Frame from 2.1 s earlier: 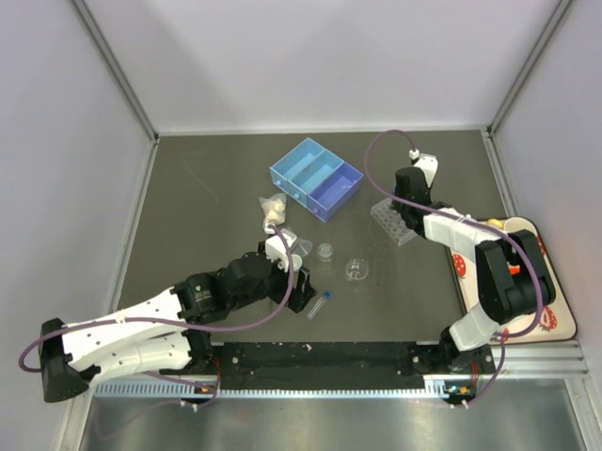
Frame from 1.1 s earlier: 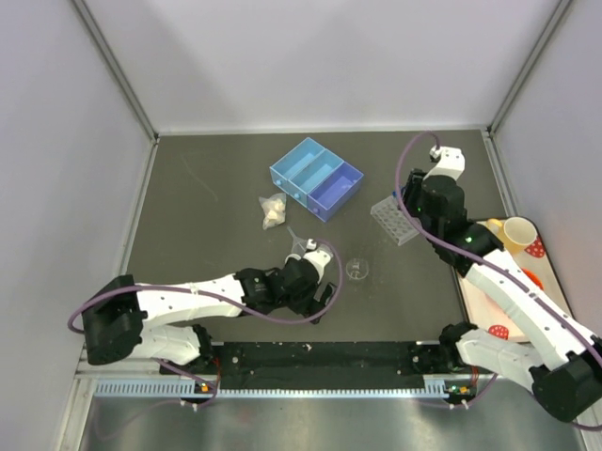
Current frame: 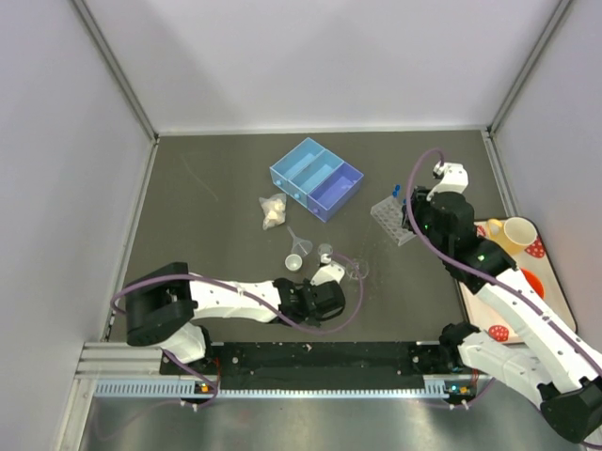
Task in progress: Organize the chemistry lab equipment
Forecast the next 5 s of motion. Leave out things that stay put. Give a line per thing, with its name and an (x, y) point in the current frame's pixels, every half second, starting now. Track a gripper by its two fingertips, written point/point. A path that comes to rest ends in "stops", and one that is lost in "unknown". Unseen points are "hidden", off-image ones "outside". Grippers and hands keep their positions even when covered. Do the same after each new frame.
blue-capped test tube: hidden hidden (350, 298) (352, 295) (353, 292) (352, 293) (350, 290) (355, 269) (366, 241) hidden hidden
robot's left gripper: (313, 310)/(314, 311) (322, 307)/(322, 307) (342, 305)/(342, 305) (347, 304)/(347, 304) (347, 298)/(347, 298) (347, 297)/(347, 297) (345, 298)/(345, 298) (332, 273)/(344, 299) (296, 258)/(322, 277) (288, 269)/(316, 286) (286, 276)/(313, 293)
robot's right gripper: (405, 206)/(418, 207) (394, 217)/(407, 217) (371, 245)/(379, 239) (364, 272)/(365, 262) (365, 283)/(364, 272) (360, 286)/(358, 277) (353, 280)/(353, 279) (347, 263)/(348, 262) (391, 218)/(393, 218) (421, 204)/(423, 205) (418, 201)/(420, 202)

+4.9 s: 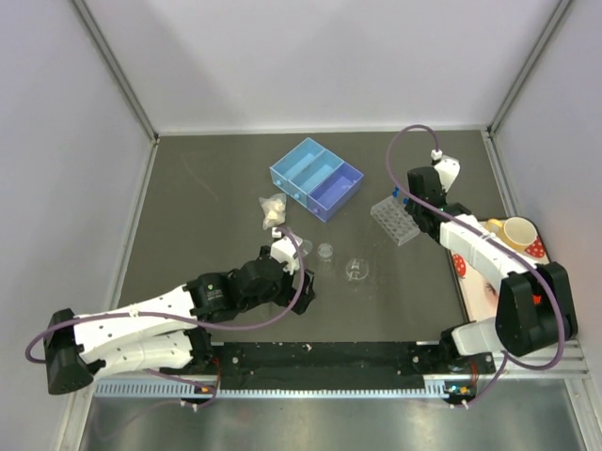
robot's right gripper: (419, 203)/(421, 203) (415, 197)/(417, 198) (415, 198)/(417, 199) (414, 198)/(416, 199) (412, 196)/(414, 197) (410, 196)/(412, 196) (405, 199)/(411, 201) (405, 202)/(413, 204) (395, 190)/(411, 193) (375, 224)/(408, 227) (378, 239)/(410, 245)

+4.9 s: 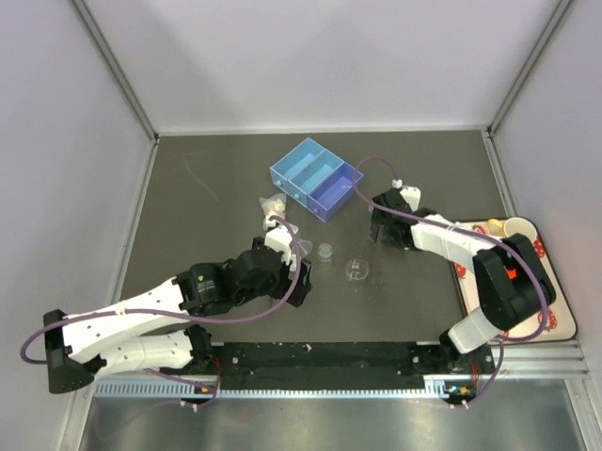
clear test tube rack: (391, 217) (391, 217) (395, 214) (405, 205) (419, 193) (427, 187) (426, 185) (426, 185) (429, 185) stops
robot's left gripper: (279, 269)/(309, 285) (278, 269)/(309, 285) (276, 268)/(307, 284) (275, 269)/(306, 285) (276, 268)/(306, 285) (278, 267)/(308, 284) (279, 256)/(310, 274) (267, 234)/(300, 247) (245, 231)/(276, 231) (240, 235)/(269, 227) (243, 237)/(272, 229)
robot's right gripper: (378, 238)/(409, 244) (380, 230)/(410, 240) (385, 220)/(413, 233) (395, 209)/(421, 223) (411, 195)/(435, 210) (419, 190)/(443, 206) (401, 184)/(428, 197) (367, 171)/(400, 177) (336, 168)/(366, 172) (320, 167)/(347, 173) (322, 182)/(338, 186)

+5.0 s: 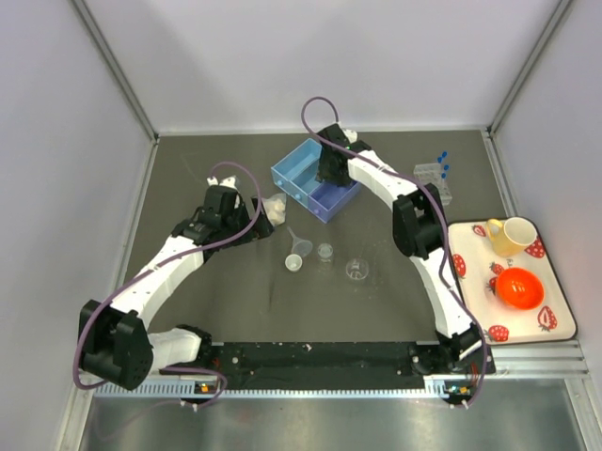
blue three-compartment organizer: (317, 179) (320, 185) (331, 185) (346, 195) (360, 209) (367, 217) stops
small bag of stoppers: (273, 210) (274, 223) stops
robot's left gripper: (243, 237)/(272, 229) (244, 237)/(272, 229) (246, 238)/(274, 231) (247, 247)/(274, 240) (247, 257)/(273, 253) (245, 263)/(271, 260) (245, 262)/(272, 259) (245, 259)/(272, 256) stops
robot's right gripper: (322, 182)/(336, 185) (332, 179)/(332, 179) (346, 182)/(347, 182) (362, 192)/(363, 192) (378, 207)/(379, 207) (384, 217)/(386, 217) (382, 214)/(395, 216) (362, 212)/(379, 212) (367, 255)/(383, 254) (364, 264)/(380, 262) (362, 267)/(369, 267)

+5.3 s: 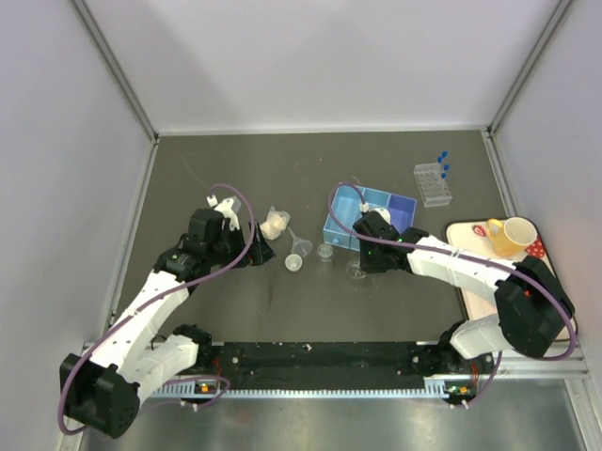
clear glass beaker: (357, 270) (358, 260) (388, 218) (396, 211) stops
robot's right gripper: (365, 268)/(365, 268) (368, 257)/(368, 257) (397, 214)/(397, 214) (413, 206)/(414, 207) (409, 210)/(409, 210) (407, 210)/(408, 210) (408, 210)/(409, 210) (408, 209)/(410, 210) (407, 209)/(411, 210) (407, 205)/(411, 206) (405, 193)/(411, 195)

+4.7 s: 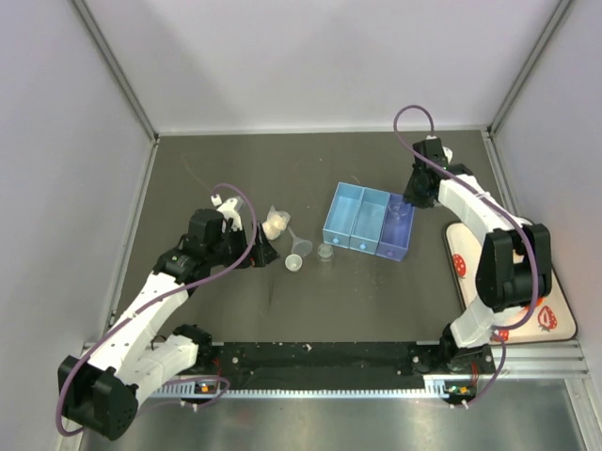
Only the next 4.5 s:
robot's left gripper: (253, 256)/(278, 255) (252, 257)/(277, 255) (246, 259)/(272, 258) (240, 260)/(267, 260) (239, 260)/(266, 261) (240, 260)/(266, 262) (239, 260)/(266, 262) (240, 261)/(267, 262) (254, 259)/(279, 259) (308, 256)/(332, 259)
robot's right gripper: (409, 202)/(413, 203) (376, 200)/(386, 200) (331, 242)/(348, 232) (317, 257)/(336, 241) (316, 263)/(335, 247) (318, 266)/(333, 253) (320, 264)/(330, 254) (321, 261)/(332, 251) (343, 243)/(356, 234) (389, 224)/(405, 220)

